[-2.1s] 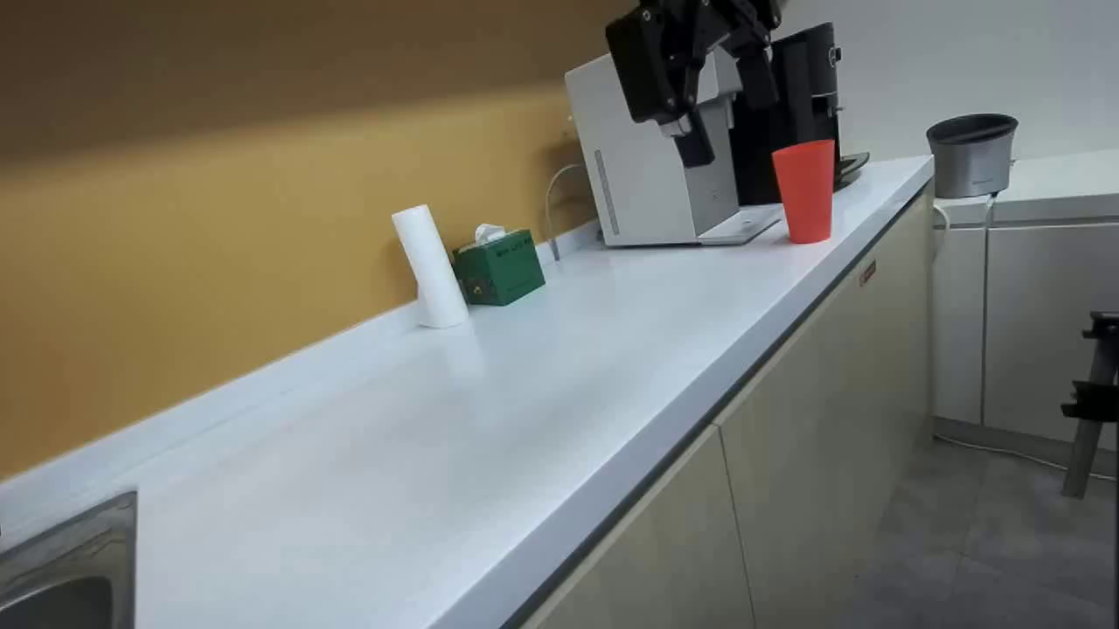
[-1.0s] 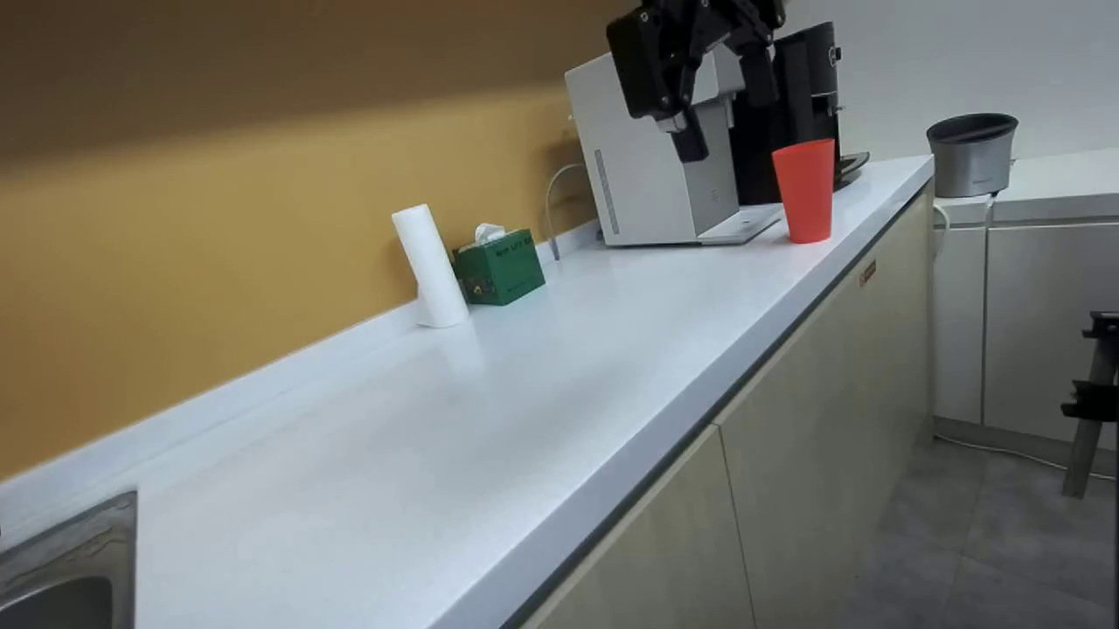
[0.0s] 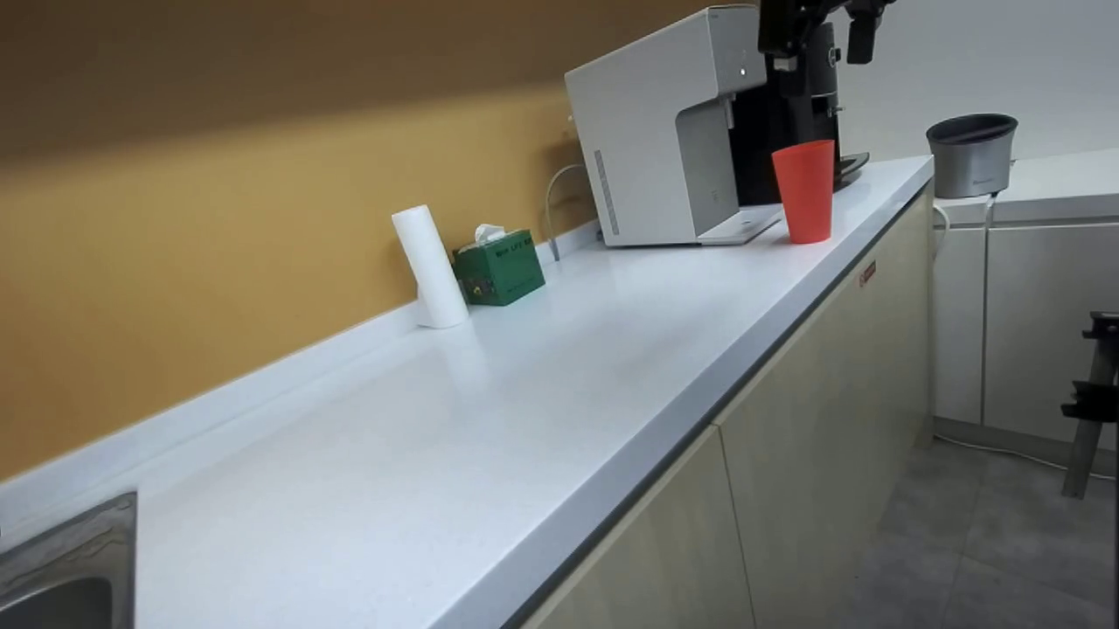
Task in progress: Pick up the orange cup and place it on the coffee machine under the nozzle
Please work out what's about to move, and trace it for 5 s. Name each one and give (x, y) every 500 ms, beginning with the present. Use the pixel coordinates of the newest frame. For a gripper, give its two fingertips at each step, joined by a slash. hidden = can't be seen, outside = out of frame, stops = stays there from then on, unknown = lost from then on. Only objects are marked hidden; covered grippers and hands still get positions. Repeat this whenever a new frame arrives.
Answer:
gripper: (854, 61)/(795, 93) (869, 66)/(806, 97) (907, 81)/(842, 104) (909, 109)/(860, 127) (898, 109)/(852, 131) (869, 138)/(824, 159) (853, 153)/(804, 172) (842, 163)/(793, 182) (845, 172)/(798, 192) (834, 164)/(789, 185) (825, 163)/(790, 179)

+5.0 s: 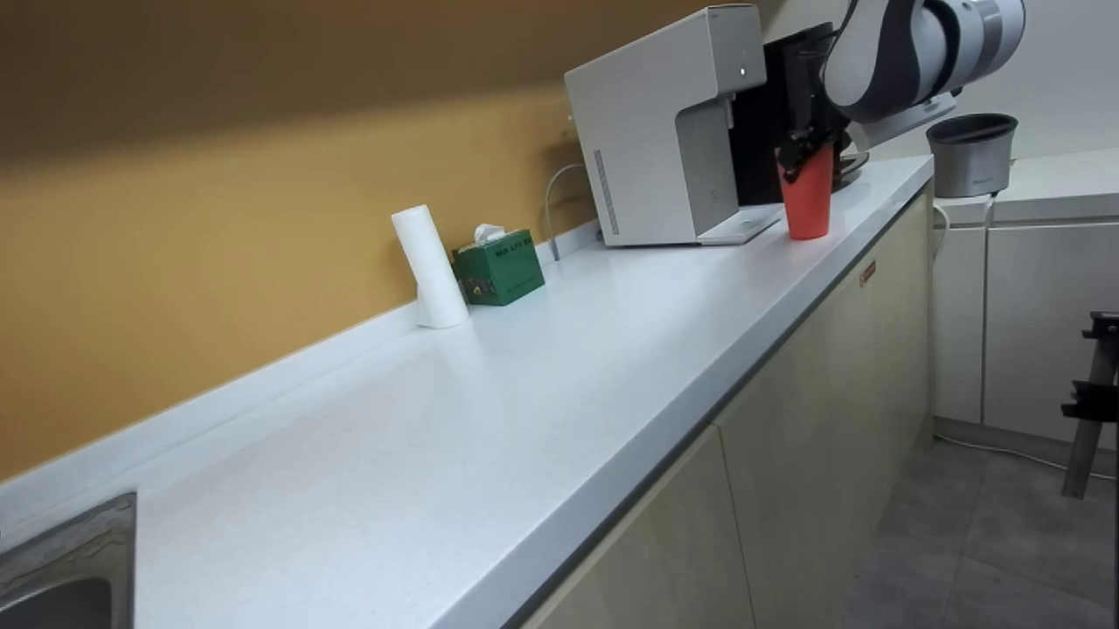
orange cup: (804, 187) (796, 169) (780, 157) (775, 161) (770, 167) (751, 173) (735, 180) stops
gripper: (825, 163)/(790, 179) (818, 145)/(785, 163) (797, 133)/(767, 152) (789, 135)/(760, 155) (786, 143)/(759, 163) (762, 148)/(736, 168) (747, 158)/(722, 175) (755, 155)/(725, 175) (753, 153)/(721, 174) (758, 171)/(727, 191) (773, 174)/(739, 192)

